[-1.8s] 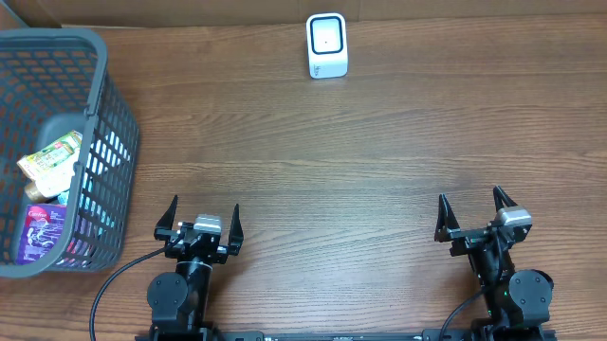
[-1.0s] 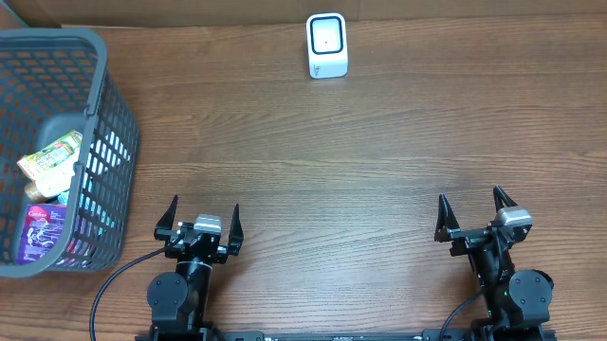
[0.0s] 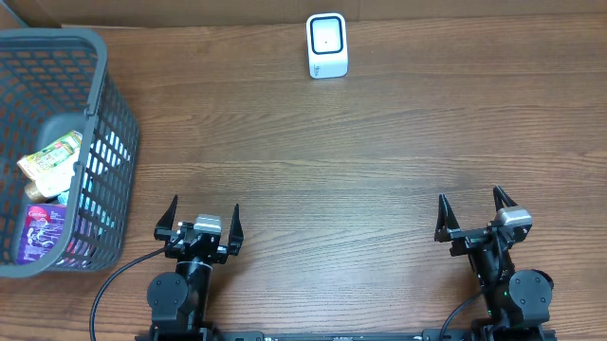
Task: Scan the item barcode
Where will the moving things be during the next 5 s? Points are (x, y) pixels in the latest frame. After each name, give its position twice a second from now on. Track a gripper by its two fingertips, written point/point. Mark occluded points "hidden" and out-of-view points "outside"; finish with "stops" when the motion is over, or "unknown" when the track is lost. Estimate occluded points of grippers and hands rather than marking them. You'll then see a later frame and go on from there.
purple pack: (53, 235) (53, 235) (53, 235) (53, 235) (53, 235) (53, 235) (53, 235) (53, 235) (53, 235) (53, 235) (46, 211)
robot's left gripper: (181, 198)/(233, 206) (181, 198)/(233, 206) (181, 198)/(233, 206) (182, 198)/(233, 207) (182, 190)/(236, 202) (174, 136)/(234, 157) (192, 112)/(247, 136) (167, 112)/(226, 117) (37, 106)/(100, 74) (11, 205)/(42, 154) (61, 235)/(85, 197)
robot's right gripper: (442, 195)/(492, 188) (442, 195)/(493, 188) (442, 195)/(492, 188) (440, 196)/(491, 188) (433, 201)/(483, 187) (440, 196)/(491, 186) (438, 201)/(488, 194) (436, 213)/(484, 207) stops

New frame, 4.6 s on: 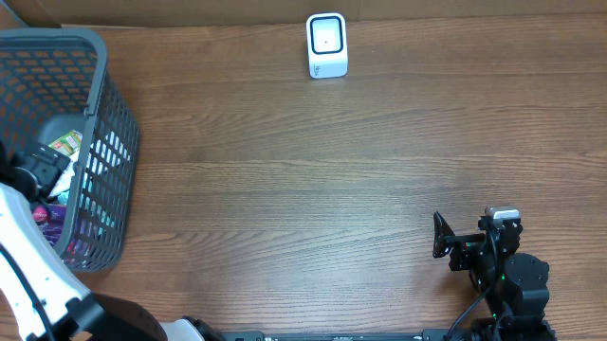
purple pack: (53, 235) (44, 205) (35, 174) (27, 144) (233, 126) (351, 146) (403, 167) stops
robot's left gripper: (30, 214)/(58, 166) (65, 237)/(88, 202) (75, 227)/(76, 226) (40, 138)/(40, 138) (258, 99)/(258, 99) (393, 163)/(394, 163) (372, 126)/(410, 136) (80, 90)/(123, 66) (52, 198)/(74, 162) (69, 226)/(103, 191) (89, 210)/(90, 209)

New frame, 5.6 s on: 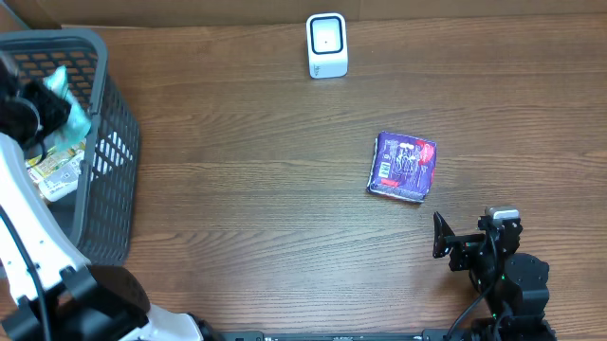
teal packet: (62, 109) (258, 127) (309, 160) (332, 180) (342, 191) stops
green and yellow packet: (53, 157) (53, 157) (53, 157) (53, 157) (53, 157) (53, 157) (53, 157) (53, 157) (53, 157) (54, 155) (58, 144)
robot's left gripper: (66, 105)/(67, 103) (260, 124)/(261, 124) (309, 151)/(311, 151) (327, 171)/(356, 174) (130, 92)/(180, 76) (94, 98)/(149, 76) (5, 159)/(45, 113) (63, 207)/(74, 162) (62, 192)/(67, 152) (69, 195)/(75, 152) (73, 176)/(73, 175)

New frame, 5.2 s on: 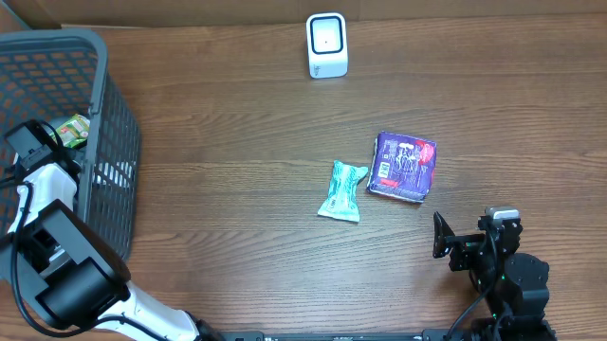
white tube with gold cap: (80, 174) (43, 103) (285, 149) (296, 169) (307, 189) (302, 188) stops
green and yellow packet: (60, 138) (65, 152) (65, 152) (65, 152) (65, 152) (65, 152) (65, 152) (65, 152) (68, 153) (77, 158) (87, 164)
robot's left gripper: (78, 174)/(79, 173) (15, 78)/(16, 77) (286, 140)/(287, 140) (310, 179)/(319, 180) (298, 148)/(326, 150) (100, 63)/(140, 47) outside/(14, 86) (57, 164)/(69, 133) (66, 173)/(77, 139) (76, 158)/(76, 158) (65, 176)/(82, 145)

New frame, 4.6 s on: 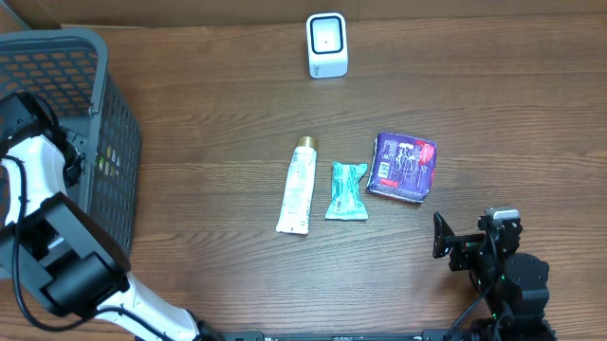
green and yellow packet: (80, 159) (89, 166) (85, 168) (63, 95) (172, 95) (261, 158) (267, 181) stops
robot's left gripper: (78, 161)/(78, 161) (66, 184)/(88, 144) (89, 171)/(90, 170) (27, 89)/(28, 87) (219, 98)/(222, 98) (265, 175)/(267, 175) (256, 172)/(283, 175) (223, 121)/(257, 125) (187, 165)/(223, 163) (179, 200)/(235, 190) (195, 199)/(247, 193)
robot's right gripper: (436, 214)/(484, 209) (436, 214)/(484, 209) (436, 214)/(484, 209) (436, 214)/(484, 209) (436, 214)/(484, 209) (436, 214)/(484, 209) (436, 214)/(484, 209) (436, 214)/(484, 209) (436, 214)/(484, 209) (440, 218)/(489, 216) (433, 205)/(481, 196)

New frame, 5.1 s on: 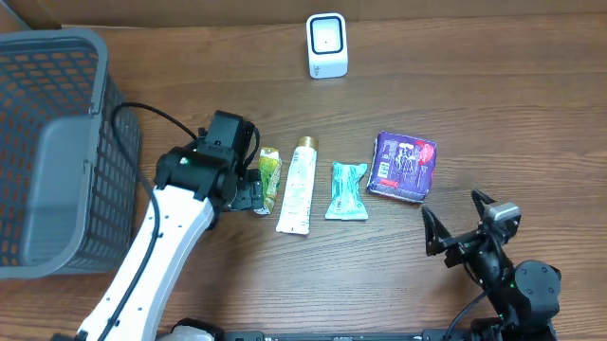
purple pack: (402, 167) (402, 167) (402, 167) (402, 167) (402, 167) (402, 167) (402, 167) (403, 167) (409, 166) (415, 166) (418, 166)
robot's left gripper: (197, 200)/(248, 194) (204, 206)/(253, 203) (204, 206)/(253, 203) (224, 149)/(270, 141) (171, 132)/(230, 119) (174, 173)/(228, 161) (188, 176)/(238, 167) (198, 186)/(245, 182) (200, 189)/(246, 186) (200, 184)/(245, 190) (229, 172)/(274, 175)
robot's right gripper: (425, 207)/(471, 192) (411, 185)/(452, 171) (409, 156)/(450, 158) (440, 158)/(481, 174) (423, 156)/(460, 168) (417, 154)/(448, 161) (424, 158)/(443, 162) (432, 160)/(432, 160) (441, 170)/(474, 185) (431, 152)/(468, 154) (419, 163)/(445, 163)

